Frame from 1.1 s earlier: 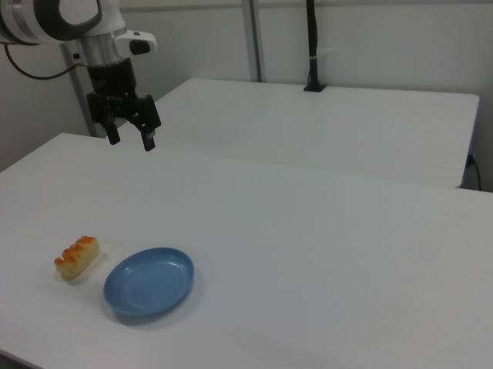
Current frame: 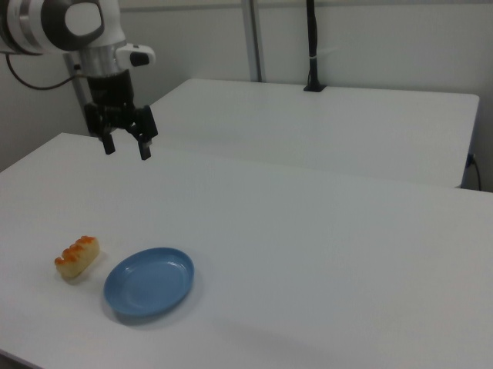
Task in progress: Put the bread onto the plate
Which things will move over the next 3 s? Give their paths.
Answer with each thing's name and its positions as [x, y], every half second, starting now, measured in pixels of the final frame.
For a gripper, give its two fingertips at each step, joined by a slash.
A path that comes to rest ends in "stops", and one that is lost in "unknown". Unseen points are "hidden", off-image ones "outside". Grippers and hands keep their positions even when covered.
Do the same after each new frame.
golden bread roll: [77, 258] [77, 258] [77, 257] [75, 257] [78, 253] [101, 245] [138, 261]
gripper: [146, 159]/[113, 155] [115, 204]/[82, 202] [90, 248]/[63, 242] [81, 260]/[57, 255] [78, 258]/[69, 256] [104, 241]/[95, 240] [153, 258]/[143, 257]

